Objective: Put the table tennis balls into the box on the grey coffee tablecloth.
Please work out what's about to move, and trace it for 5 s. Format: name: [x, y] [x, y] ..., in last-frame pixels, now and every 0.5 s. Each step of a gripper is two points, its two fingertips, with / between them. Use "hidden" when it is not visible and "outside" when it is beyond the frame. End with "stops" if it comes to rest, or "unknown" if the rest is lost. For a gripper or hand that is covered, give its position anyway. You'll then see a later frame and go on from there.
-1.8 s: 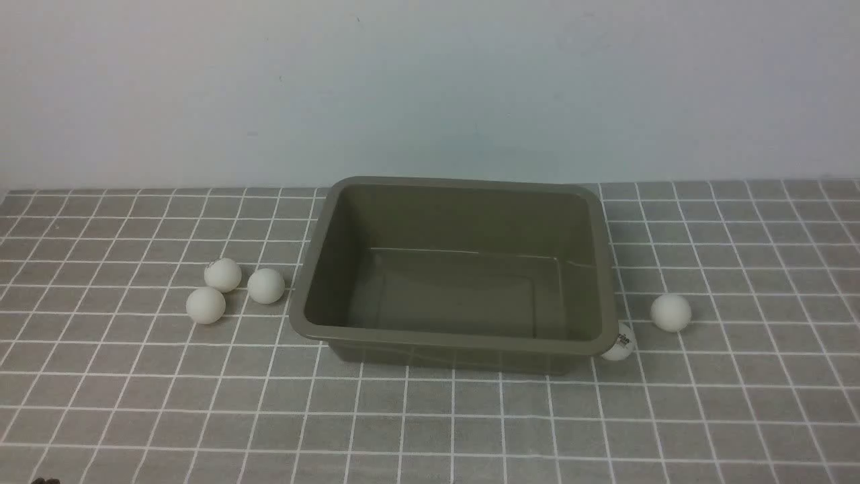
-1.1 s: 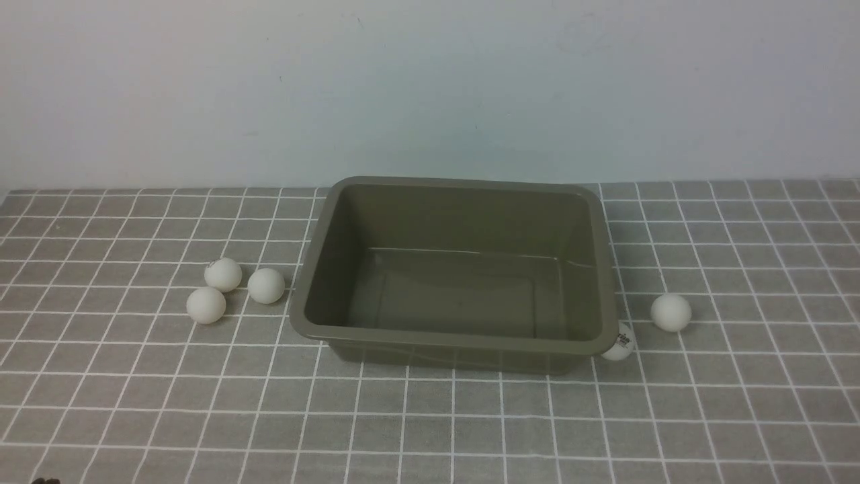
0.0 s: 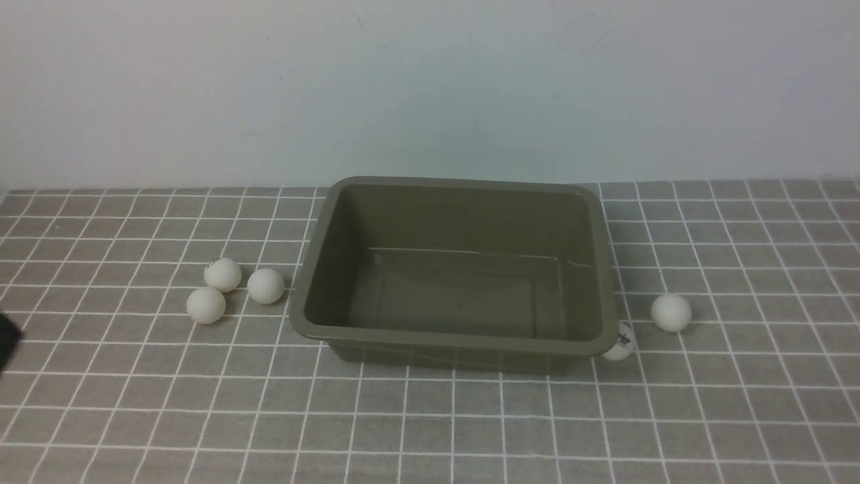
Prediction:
white table tennis ball: [206, 305] [206, 305] [206, 305] [204, 305] [264, 292] [323, 278] [383, 265] [423, 286] [451, 283] [469, 271] [481, 270]
white table tennis ball: [671, 312] [671, 312] [671, 312] [671, 312] [671, 312] [671, 312] [671, 312] [675, 312] hidden [505, 309] [480, 311]
white table tennis ball: [223, 274] [223, 274] [223, 274] hidden hidden hidden [222, 276] [222, 276] [222, 276] [222, 276] [215, 239]
robot's left gripper: outside [156, 346]/[156, 346] [196, 281]/[214, 281] [179, 300]/[230, 302] [194, 319]/[227, 320] [191, 229]/[229, 230] [377, 269]/[410, 277] [333, 198]/[353, 204] [167, 156]/[167, 156] [182, 253]/[203, 253] [193, 267]/[243, 265]
robot's right gripper: outside outside outside outside outside [853, 238]/[858, 238] [699, 244]/[750, 247] [648, 308]/[697, 316] [668, 260]/[703, 263] [528, 246]/[574, 239] [604, 129]/[659, 112]

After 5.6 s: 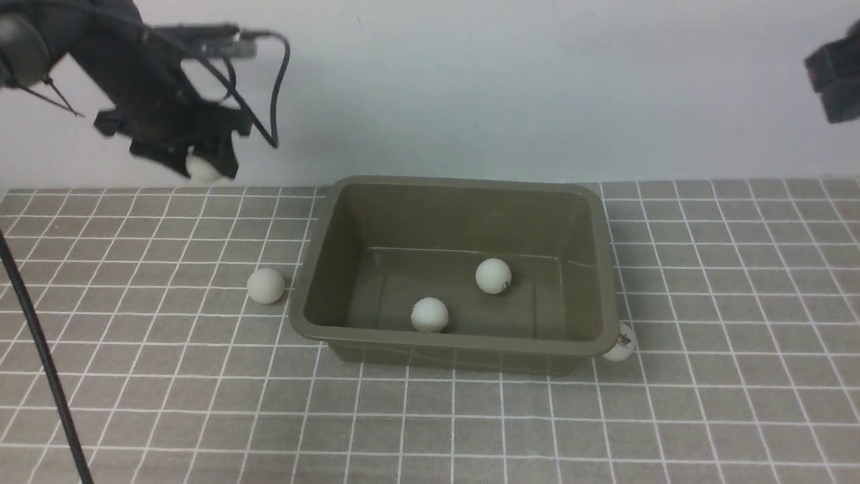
white table tennis ball: [493, 276] [491, 288] [489, 297] [493, 297] [497, 294] [480, 297] [454, 314] [437, 317] [432, 303] [452, 313] [477, 328]
white table tennis ball: [429, 316] [408, 334] [398, 335] [392, 323] [384, 329] [384, 324] [390, 325] [398, 325] stops
white table tennis ball: [203, 167] [375, 188] [437, 271] [460, 281] [470, 270] [458, 251] [413, 244] [387, 240] [391, 240] [374, 246] [372, 239]
white table tennis ball: [615, 342] [615, 342] [615, 342] [630, 340] hidden [531, 323] [534, 342] [536, 352] stops
white table tennis ball: [266, 285] [266, 285] [266, 285] [266, 285] [266, 285] [263, 285] [252, 249] [267, 142] [382, 198] [419, 241] [449, 253]
robot's left gripper: [201, 166]/[234, 167] [393, 178]/[421, 187] [365, 178]/[408, 199] [207, 71]/[207, 71] [195, 204]/[195, 204] [244, 267]/[281, 271] [254, 296]/[283, 299] [222, 136]/[256, 141] [394, 203]/[425, 214] [405, 187]/[447, 201] outside
robot's right gripper: [841, 109]/outside [718, 296]/[746, 301] [613, 332]/[668, 335] [607, 343]/[639, 344] [642, 199]/[678, 200] [522, 214]/[575, 208] [639, 73]/[699, 52] outside outside outside outside

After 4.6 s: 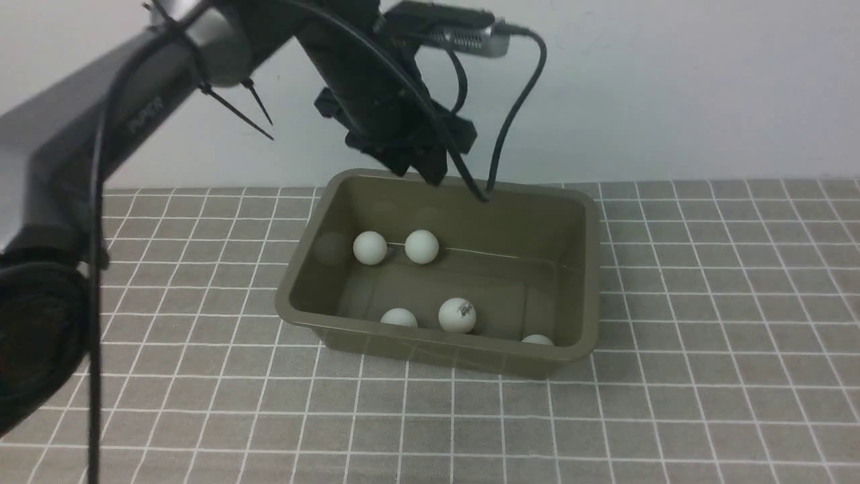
white table tennis ball: [457, 316] [478, 331] stops
white table tennis ball: [422, 246] [457, 254] [499, 261] [527, 259] [535, 258] [541, 259] stops
robot's left gripper: [410, 165]/[438, 174] outside [183, 99]/[183, 99] [138, 285]/[138, 285] [111, 307]/[111, 307] [33, 480]/[33, 480] outside stops

